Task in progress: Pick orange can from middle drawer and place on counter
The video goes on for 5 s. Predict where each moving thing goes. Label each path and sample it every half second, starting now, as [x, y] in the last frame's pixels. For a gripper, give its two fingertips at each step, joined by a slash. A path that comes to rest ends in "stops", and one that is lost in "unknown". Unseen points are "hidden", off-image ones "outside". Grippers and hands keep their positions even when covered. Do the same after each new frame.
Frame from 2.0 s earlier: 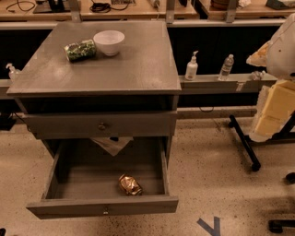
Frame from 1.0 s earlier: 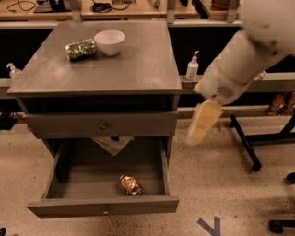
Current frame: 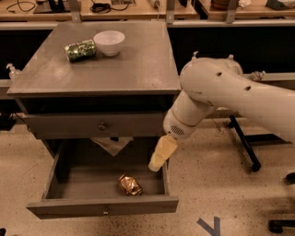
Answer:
orange can: [130, 185] [130, 185] [130, 185] [130, 185] [130, 185] [130, 185] [130, 185] [132, 185] [137, 180] [133, 176] [123, 177]
robot gripper: [153, 169]/[167, 124] [131, 176]/[147, 140] [120, 171]/[137, 145] [119, 176]/[137, 150] [118, 178]/[136, 154] [116, 184]/[134, 161] [115, 191]/[134, 167] [122, 190]/[135, 176] [130, 186]/[140, 176] [125, 185]/[134, 171] [116, 189]/[124, 169]

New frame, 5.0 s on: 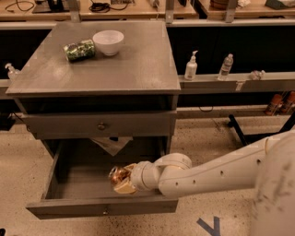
orange can: [123, 177] [118, 179] [122, 171] [129, 149] [134, 128] [139, 107] [140, 98] [138, 79] [136, 62] [140, 60] [142, 60]
robot gripper: [116, 189]/[124, 169] [112, 191]/[120, 169] [117, 183]/[124, 160] [124, 160]/[131, 136] [129, 139]/[137, 115] [133, 120]/[142, 94] [133, 110]/[144, 84] [129, 89]/[141, 66] [125, 71]/[137, 49] [129, 65]/[142, 50] [130, 64]/[145, 52]

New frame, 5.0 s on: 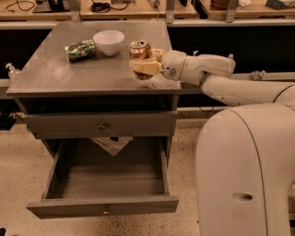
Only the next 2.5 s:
robot gripper: [130, 64]/[145, 52] [132, 65]/[146, 54] [132, 66]/[146, 54] [130, 65]/[146, 51] [129, 74]/[150, 44] [132, 72]/[153, 38]

